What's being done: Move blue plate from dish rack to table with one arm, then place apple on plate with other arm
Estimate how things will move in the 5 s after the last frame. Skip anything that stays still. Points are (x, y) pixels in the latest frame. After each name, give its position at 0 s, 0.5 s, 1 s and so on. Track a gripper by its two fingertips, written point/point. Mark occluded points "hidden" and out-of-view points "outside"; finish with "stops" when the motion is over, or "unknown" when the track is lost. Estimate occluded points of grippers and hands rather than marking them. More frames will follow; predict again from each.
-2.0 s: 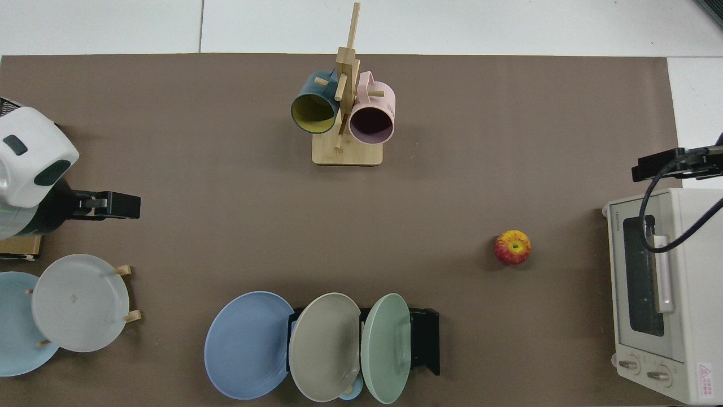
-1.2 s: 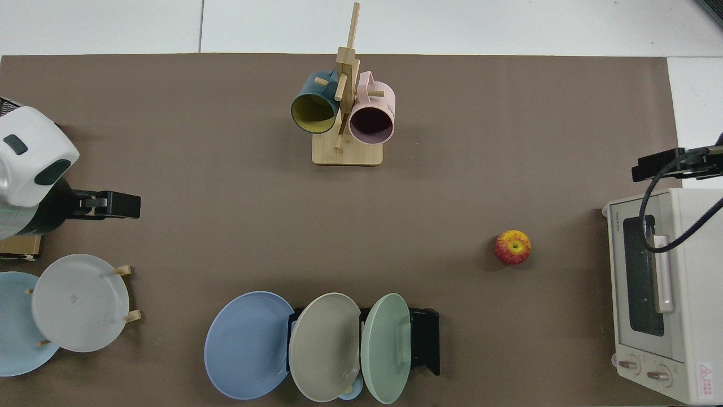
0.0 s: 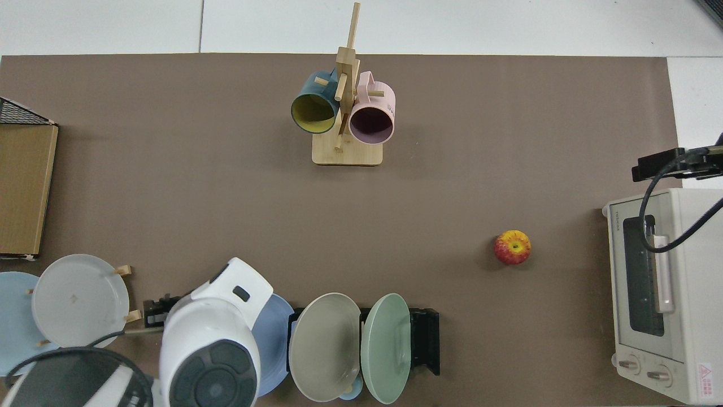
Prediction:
blue plate: (249, 345) (249, 345) (251, 345) (251, 342) (243, 333) (225, 288) (301, 238) (348, 237) stops
robot's left gripper: (228, 294)/(171, 301) (230, 317)/(178, 325) (218, 327)/(196, 328) (212, 334)/(206, 335) (207, 344)/(204, 345) (178, 305)/(174, 305) (262, 234)/(259, 235) (314, 250)/(312, 251) (315, 251)/(312, 253) (315, 238)/(297, 244) (277, 212)/(232, 225)
robot's right gripper: (698, 173)/(639, 175) (698, 173)/(639, 175) (698, 173)/(639, 175) (698, 173)/(639, 175) (698, 173)/(639, 175) (685, 183)/(628, 185) (614, 216)/(566, 216) (561, 231)/(516, 230) (548, 238)/(506, 238) (531, 244)/(491, 244) (522, 248)/(492, 248)

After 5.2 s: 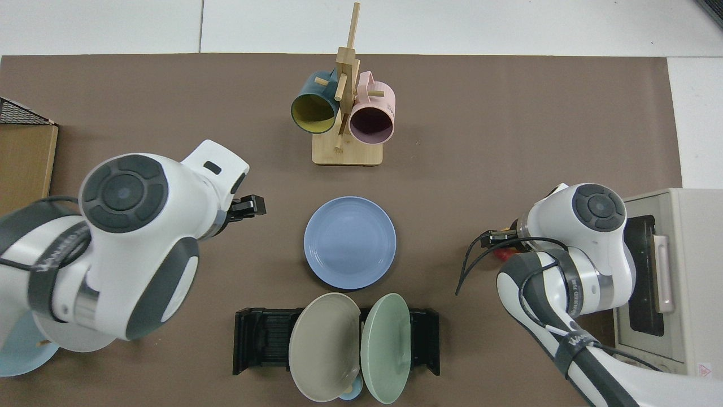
red-yellow apple: (513, 246) (536, 227) (551, 216) (471, 226) (396, 233) hidden hidden (346, 248) stops
robot's left gripper: (249, 212)/(198, 223) (132, 209)/(69, 215) (131, 211)/(67, 214) (141, 212)/(81, 215) (144, 209)/(85, 213) (138, 205)/(78, 209) stops
robot's right gripper: (522, 245)/(492, 245) (550, 224)/(513, 224) (566, 215)/(526, 213) (485, 224)/(446, 219) (404, 233)/(369, 225) (363, 243)/(332, 234) (365, 255)/(326, 244) (383, 230)/(339, 219) (478, 192)/(431, 189) (580, 165)/(533, 167) (626, 172)/(576, 179)

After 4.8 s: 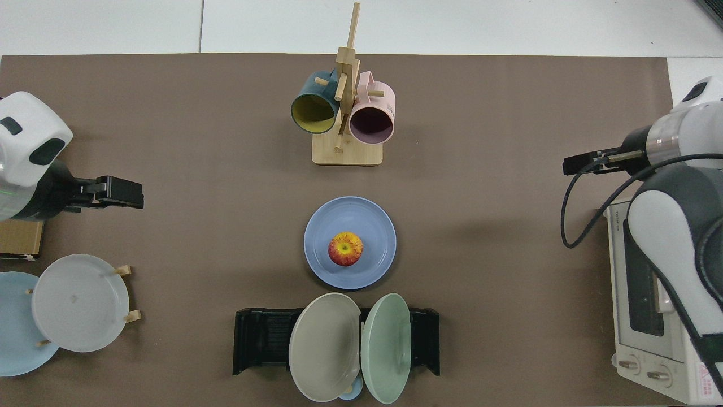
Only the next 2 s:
robot's right gripper: (616, 163)/(568, 169) (650, 179)/(596, 187) (687, 180)/(629, 187) (691, 197)/(630, 199) (685, 187)/(624, 187)

